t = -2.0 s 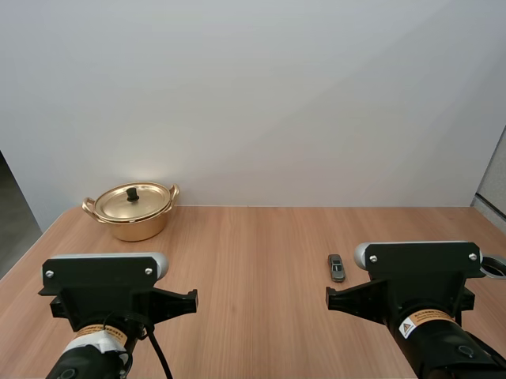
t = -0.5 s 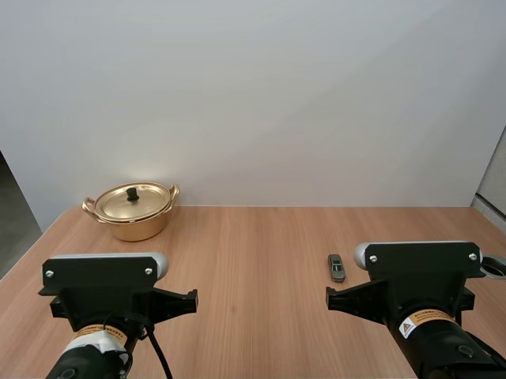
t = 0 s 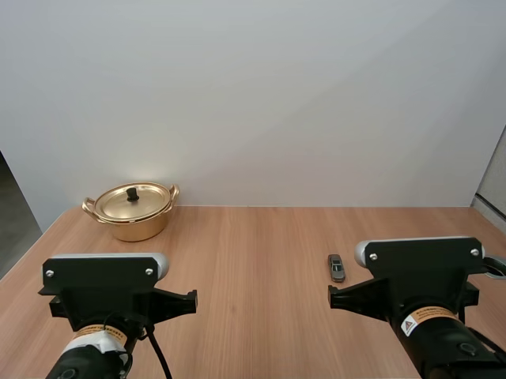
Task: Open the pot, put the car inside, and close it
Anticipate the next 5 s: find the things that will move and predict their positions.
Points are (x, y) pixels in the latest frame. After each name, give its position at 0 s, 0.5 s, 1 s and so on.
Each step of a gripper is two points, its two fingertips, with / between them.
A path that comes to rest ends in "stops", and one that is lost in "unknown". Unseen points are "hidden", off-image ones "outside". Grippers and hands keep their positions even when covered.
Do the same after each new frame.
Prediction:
robot's left gripper: (146, 267)/(146, 267) (103, 159)/(103, 159) (91, 112)/(91, 112) (83, 87)/(83, 87) (102, 100)/(103, 101) (101, 133)/(140, 147) (101, 147)/(138, 152) (106, 171)/(140, 172) (112, 184)/(143, 184) (116, 192)/(146, 193) (119, 188)/(145, 189)
robot's right gripper: (378, 264)/(378, 264) (433, 166)/(433, 166) (441, 177)/(441, 177) (436, 228)/(436, 228) (418, 254)/(418, 254) (418, 255)/(418, 255) (418, 256)/(418, 256) (419, 257)/(419, 257) (423, 257)/(423, 257) stops

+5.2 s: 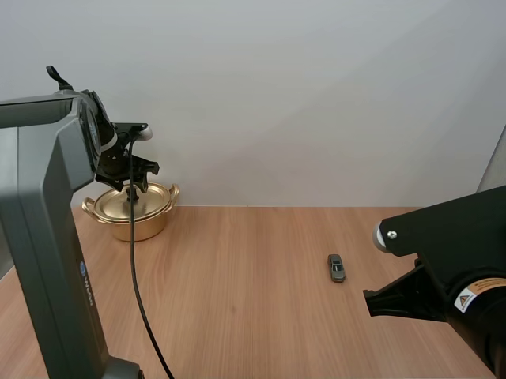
gold lid with black knob: (132, 201) (132, 201) (132, 201) (132, 201) (131, 190) (122, 147) (111, 60) (109, 6) hidden hidden hidden
robot's left gripper: (119, 187)/(144, 188) (119, 185)/(143, 186) (119, 185)/(143, 186) (120, 192)/(144, 193) (126, 191)/(137, 192) (120, 139)/(132, 140) (93, 29)/(110, 30) outside outside outside outside
robot's right gripper: (427, 259)/(427, 259) (427, 259)/(427, 259) (427, 259)/(427, 259) (427, 259)/(427, 259) (427, 259)/(427, 259) (427, 259)/(427, 259) (429, 230)/(429, 230) (411, 230)/(411, 230) (394, 201)/(394, 201) (356, 228)/(389, 220) (331, 229)/(365, 229)

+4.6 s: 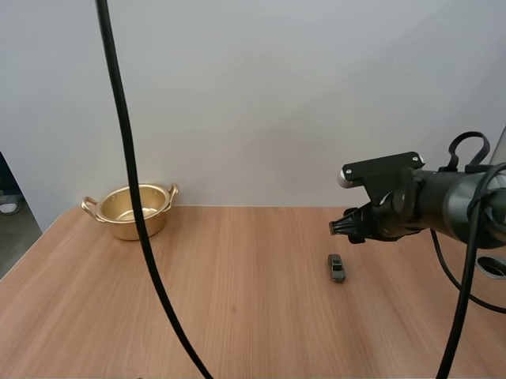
dark gray toy car: (337, 268) (337, 268) (337, 268) (337, 267) (337, 262) (337, 257) (315, 245) (262, 222) (208, 199) (163, 183) (142, 184)
robot's right gripper: (351, 226)/(388, 220) (330, 234)/(363, 234) (328, 245)/(357, 242) (325, 255)/(351, 252) (324, 257)/(345, 254) (328, 262)/(342, 259) (304, 226)/(318, 224) (254, 158)/(268, 155) (197, 167)/(210, 161) (146, 174)/(159, 168) (126, 172)/(138, 165)

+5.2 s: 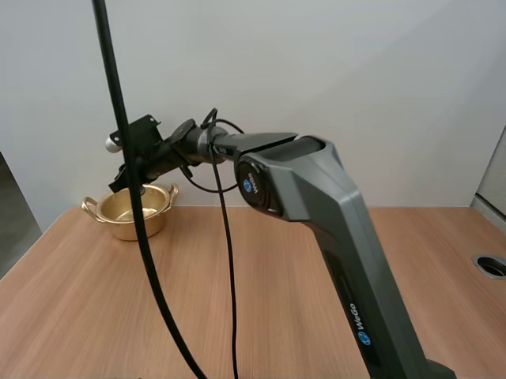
gold lid with black knob: hidden hidden hidden hidden hidden (107, 144) (127, 172) (135, 186) (143, 191) (143, 197) (142, 200)
dark gray toy car: (136, 186) (138, 215) (136, 218) (136, 218) (136, 218) (136, 218) (136, 218) (136, 218) (136, 218) hidden hidden
robot's left gripper: outside outside outside outside (78, 51)/(99, 55) (99, 127)/(115, 129) (121, 158)/(133, 159) (132, 170)/(144, 171) (138, 177)/(149, 178) (139, 184)/(150, 185) (135, 189)/(146, 190)
robot's right gripper: (118, 178)/(129, 171) (130, 212)/(140, 204) (125, 192)/(140, 180) (152, 142)/(153, 142) (251, 79)/(251, 79) outside outside outside outside stops

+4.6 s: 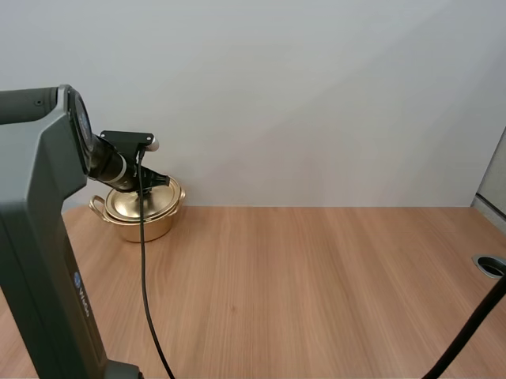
robot's left gripper: (138, 185)/(149, 186) (137, 190)/(148, 191) (136, 190)/(147, 191) (120, 142)/(153, 141) (152, 65)/(190, 61) (148, 43)/(201, 41) (144, 111)/(208, 119) (135, 168)/(194, 174) (154, 192)/(158, 193) (149, 197)/(150, 197) (143, 193)/(143, 193)
robot's right gripper: outside outside outside outside outside (375, 13)/(375, 13) (371, 79)/(371, 79) (376, 164)/(376, 164) (378, 211)/(378, 211) (380, 230)/(380, 230) (378, 238)/(378, 238)

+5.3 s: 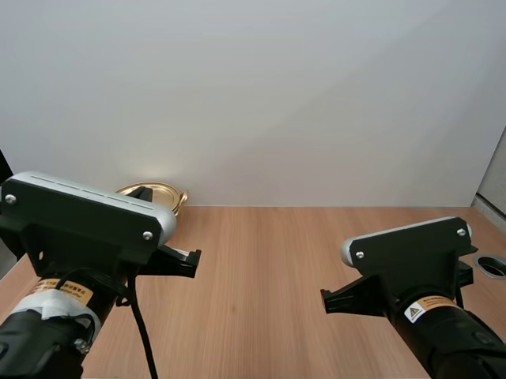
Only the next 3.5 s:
robot's left gripper: (144, 195)/(144, 195) (152, 225)/(152, 225) (161, 254)/(161, 254) (165, 269)/(165, 269) (161, 270)/(161, 270) (156, 270)/(156, 270) stops
robot's right gripper: (369, 255)/(369, 255) (365, 259)/(365, 259) (374, 257)/(374, 257) (376, 249)/(376, 249) (363, 276)/(363, 276) stops

